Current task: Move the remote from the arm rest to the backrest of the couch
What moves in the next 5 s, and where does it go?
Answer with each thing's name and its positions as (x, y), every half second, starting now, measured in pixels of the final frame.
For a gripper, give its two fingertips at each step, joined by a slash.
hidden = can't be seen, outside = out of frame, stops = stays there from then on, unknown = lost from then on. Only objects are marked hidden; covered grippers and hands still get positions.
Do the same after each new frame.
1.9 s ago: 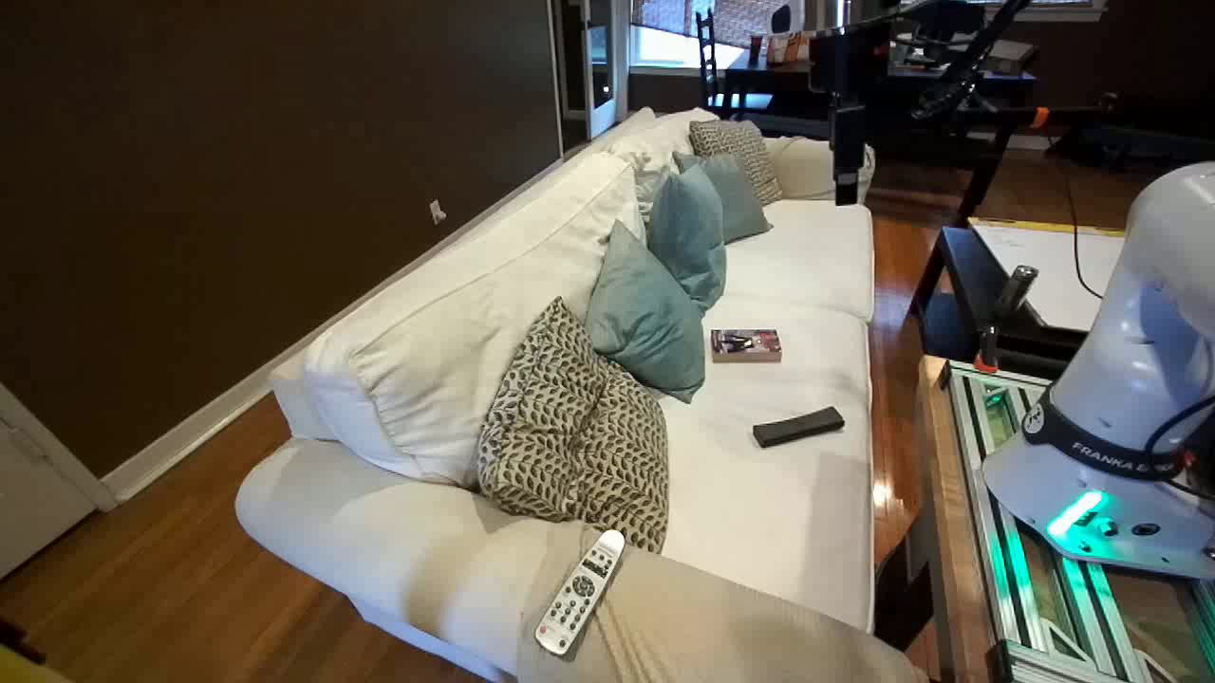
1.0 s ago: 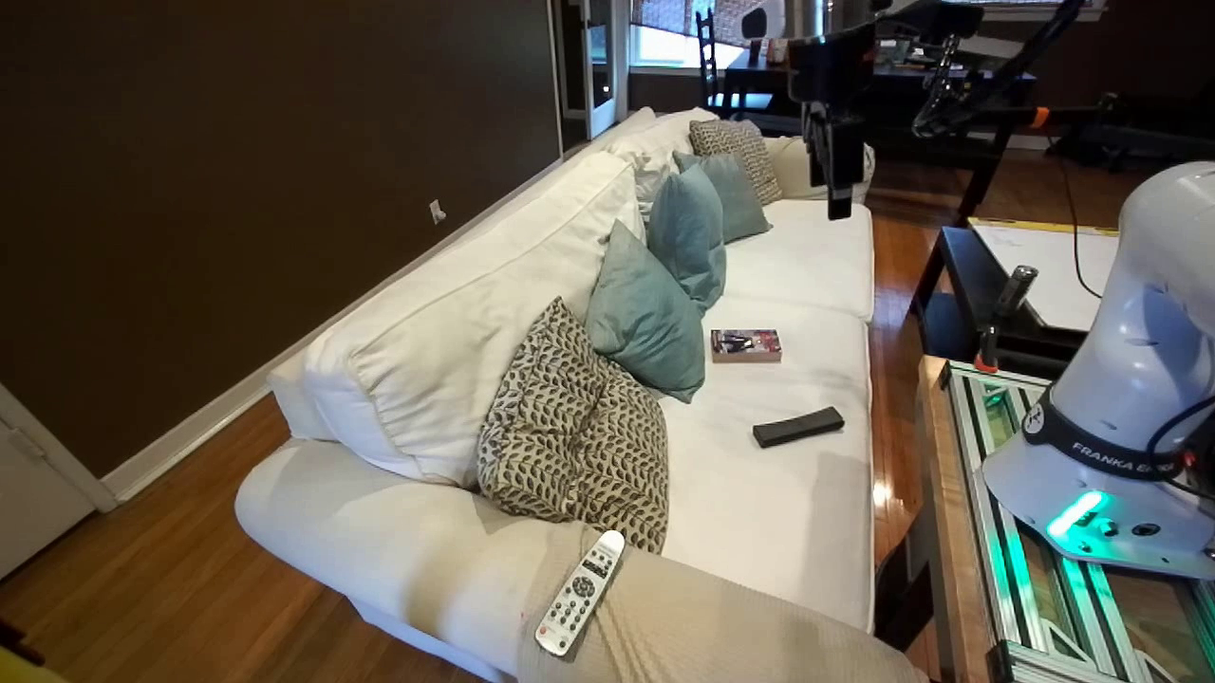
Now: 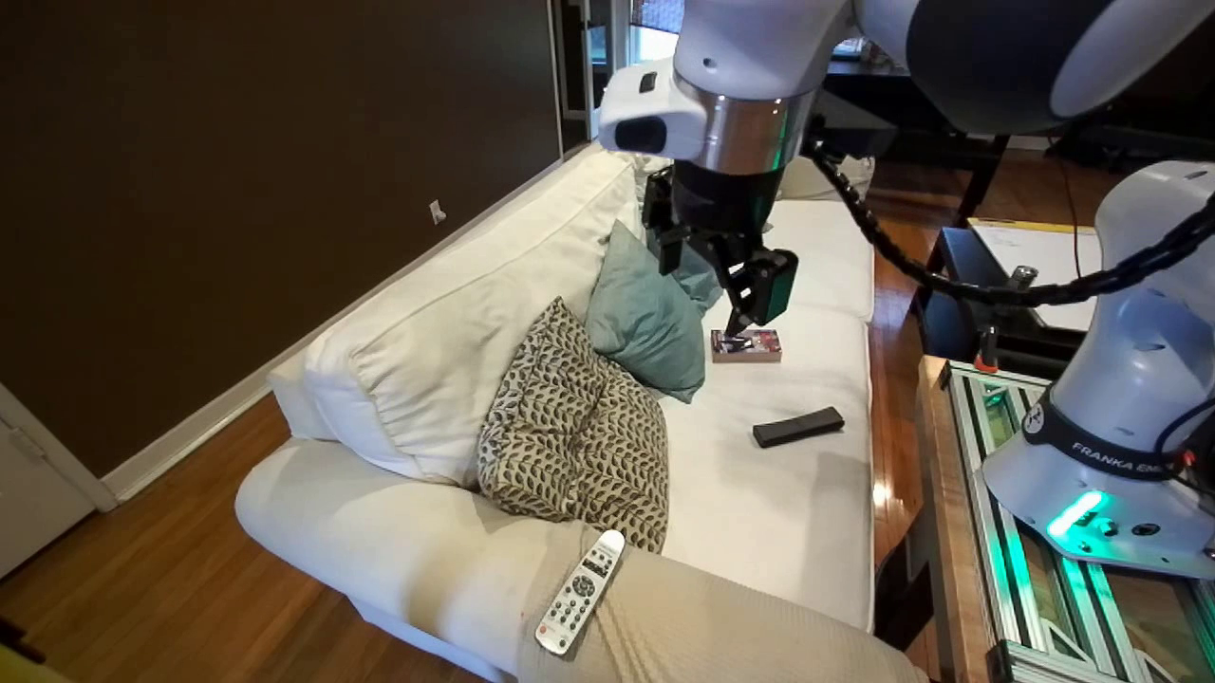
gripper: (669, 269)/(731, 325) (644, 289)/(710, 345) (640, 317)/(707, 372) (633, 443)/(703, 494) (627, 499)/(697, 542) (609, 516)/(677, 552) (610, 519)/(678, 556) (619, 528)/(679, 567) (604, 525)/(663, 559) (582, 526)/(641, 558) (566, 541)/(624, 573)

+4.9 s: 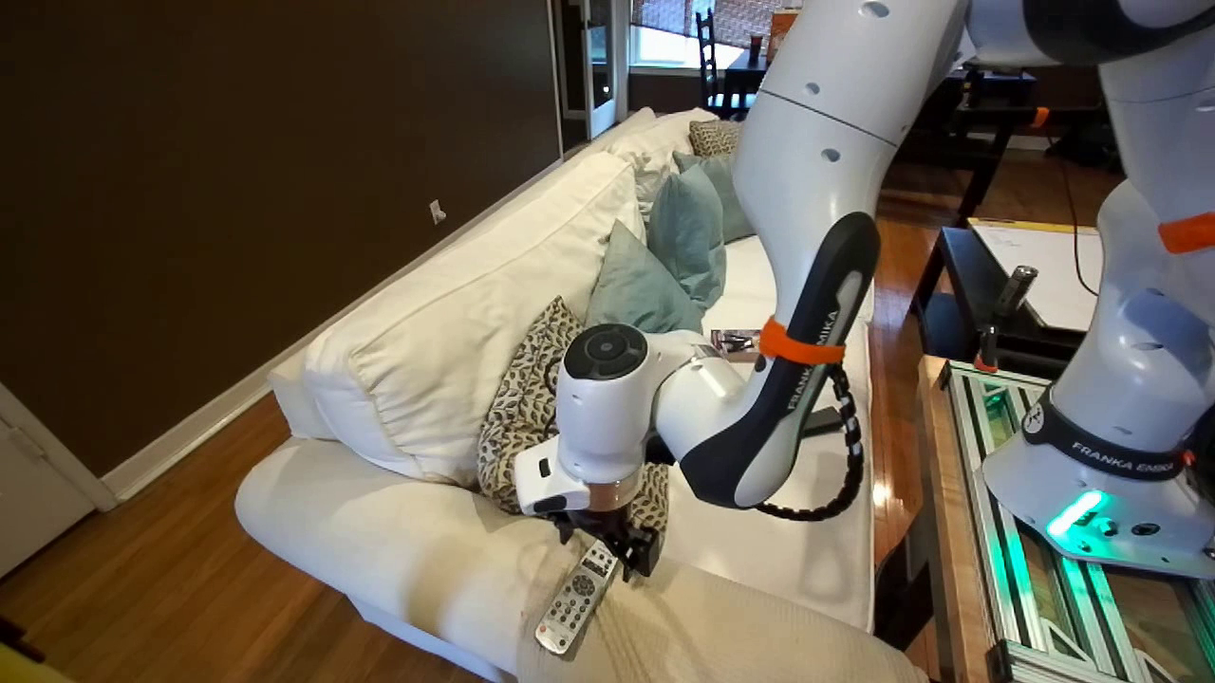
silver remote control: (579, 594) (579, 594) (577, 594) (567, 581) (563, 525) (571, 407) (580, 334) (581, 328) (575, 302) (552, 287) (524, 277)
gripper: (568, 539)/(626, 572) (554, 554)/(610, 587) (546, 569)/(598, 600) (551, 578)/(582, 597) (545, 528)/(572, 552) (555, 399)/(569, 427) (570, 319)/(573, 346) (570, 322)/(572, 348) (571, 297)/(567, 320) (549, 281)/(541, 301) (519, 271)/(511, 290)

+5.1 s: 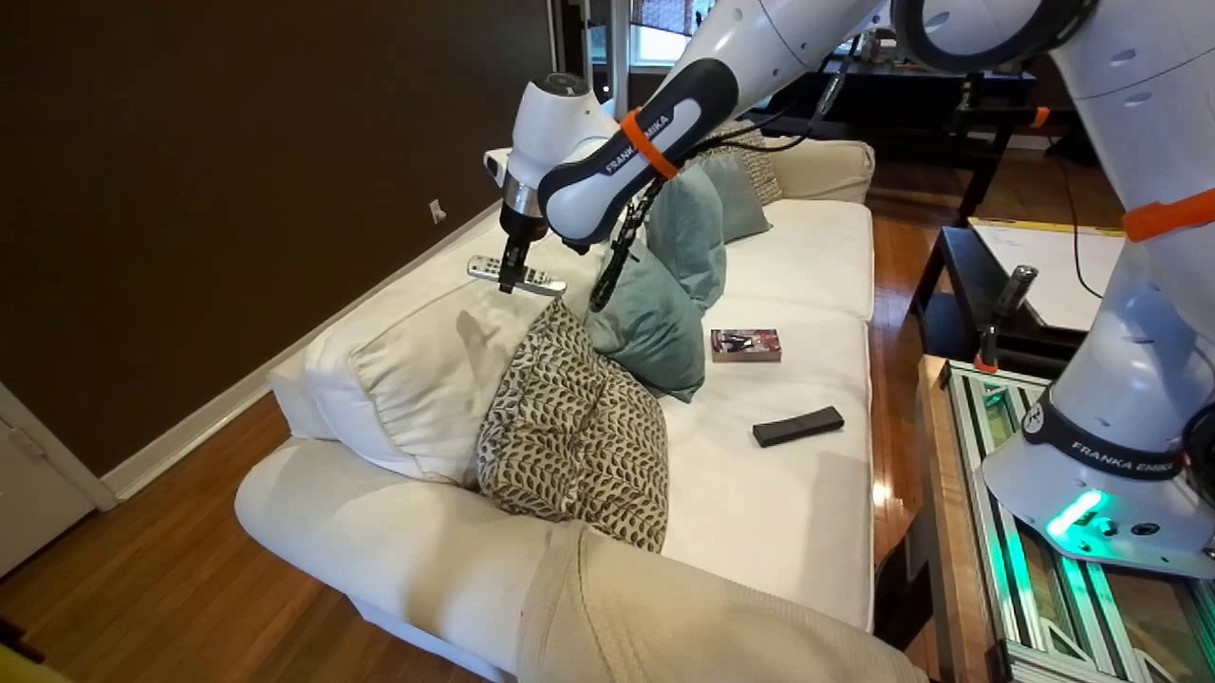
silver remote control: (516, 275) (496, 274) (476, 274) (459, 277) (446, 281) stops
gripper: (513, 271)/(507, 290) (492, 269)/(493, 291) (467, 264)/(477, 286) (446, 269)/(462, 291) (435, 272)/(454, 292) (422, 262)/(456, 294) (422, 259)/(457, 293) (423, 247)/(456, 282) (430, 240)/(459, 276) (446, 230)/(460, 269) (480, 228)/(479, 269)

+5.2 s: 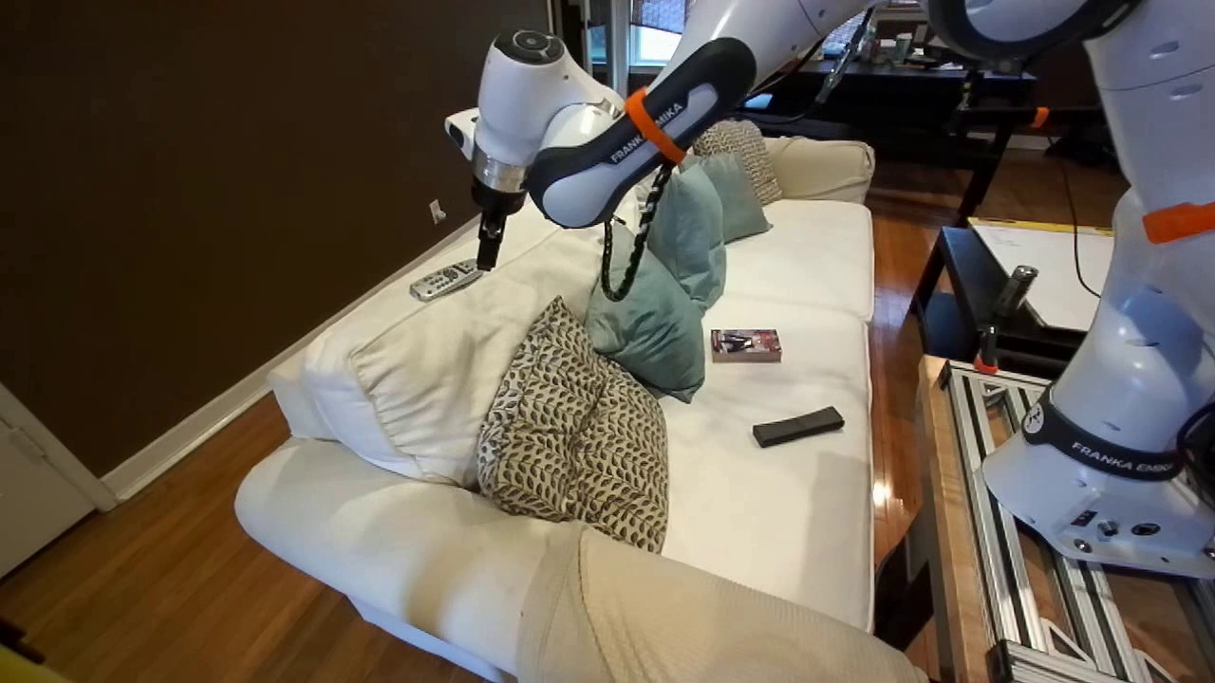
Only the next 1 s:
gripper: (490, 225)/(485, 267) (510, 224)/(493, 263) (520, 227)/(496, 264)

